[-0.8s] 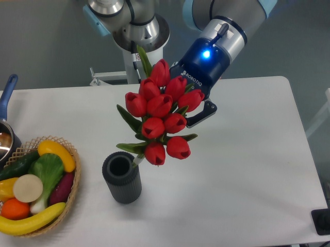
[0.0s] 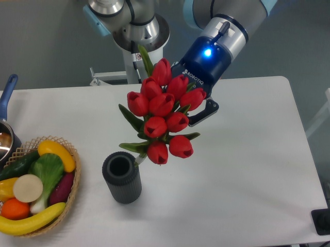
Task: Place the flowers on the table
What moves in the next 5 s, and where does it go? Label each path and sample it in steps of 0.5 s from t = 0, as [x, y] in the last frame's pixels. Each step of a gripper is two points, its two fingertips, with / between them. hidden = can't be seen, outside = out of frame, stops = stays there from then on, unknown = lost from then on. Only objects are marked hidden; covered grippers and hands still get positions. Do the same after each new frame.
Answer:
bouquet of red tulips: [161, 115] [162, 120] [189, 145] [201, 154] [202, 155] [200, 160] [195, 167] [190, 171] stops
gripper: [163, 135]/[146, 123] [165, 139]/[148, 127] [197, 153]/[179, 146] [211, 156]/[194, 150] [220, 149]/[207, 144] [213, 155]/[202, 149] [206, 167]/[196, 160] [209, 174]/[188, 159] [214, 168]/[188, 155] [209, 151]/[182, 138] [222, 122]/[197, 106]

